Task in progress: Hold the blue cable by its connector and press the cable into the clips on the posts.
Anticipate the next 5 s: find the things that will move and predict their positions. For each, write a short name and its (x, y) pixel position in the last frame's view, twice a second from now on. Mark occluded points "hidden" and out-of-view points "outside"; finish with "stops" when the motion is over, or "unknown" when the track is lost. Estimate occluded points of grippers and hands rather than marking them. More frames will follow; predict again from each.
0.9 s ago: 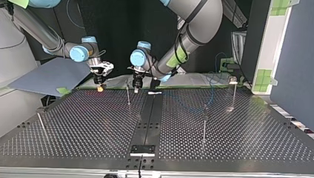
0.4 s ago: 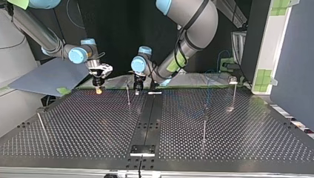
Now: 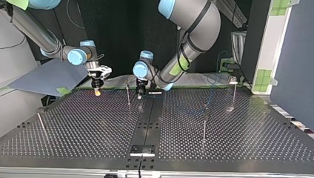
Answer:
robot's left gripper: (140, 98) (143, 97) (141, 96) (139, 96) (139, 90) (133, 84) (131, 81) stops

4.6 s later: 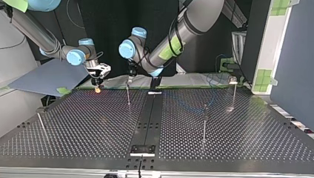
robot's left gripper: (131, 79) (131, 80) (135, 82) (138, 75) (138, 62) (146, 53) (154, 45) (164, 42) stops

